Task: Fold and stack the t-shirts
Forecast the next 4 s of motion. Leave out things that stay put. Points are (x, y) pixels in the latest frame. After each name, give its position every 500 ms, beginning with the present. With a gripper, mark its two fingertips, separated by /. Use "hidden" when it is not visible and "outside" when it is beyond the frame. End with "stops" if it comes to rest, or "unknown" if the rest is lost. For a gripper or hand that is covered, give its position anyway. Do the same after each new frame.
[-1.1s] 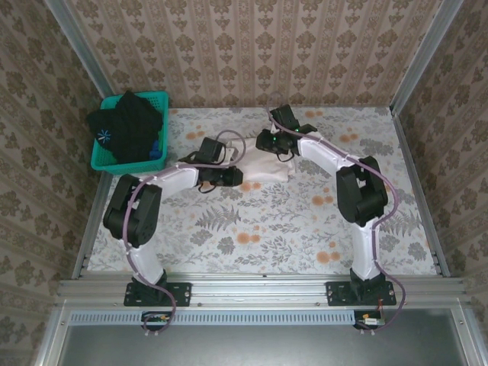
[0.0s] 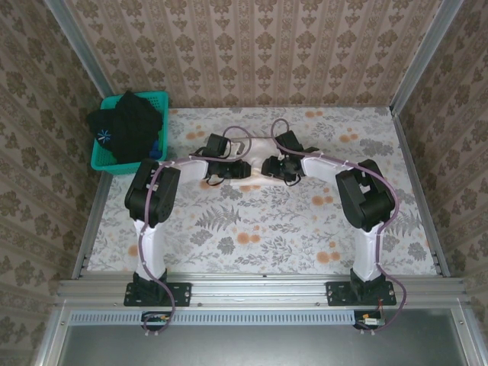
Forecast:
folded white t-shirt: (260, 162) (259, 162) (258, 163) (310, 148) (348, 140) (352, 140) (356, 141) stops
robot's left gripper: (245, 173)/(250, 173) (227, 162)/(242, 160) (188, 162)/(208, 156) (175, 169)/(196, 161) (171, 171)/(192, 163) (165, 173)/(187, 165) (139, 189)/(167, 183) (145, 182)/(172, 182) (146, 175)/(172, 174)
robot's right gripper: (266, 171)/(278, 175) (261, 159)/(277, 161) (249, 167)/(266, 162) (304, 153)/(321, 148) (337, 146)/(354, 141) (346, 146)/(366, 140) (320, 152)/(348, 147) (331, 174)/(358, 176) (332, 167)/(358, 170)

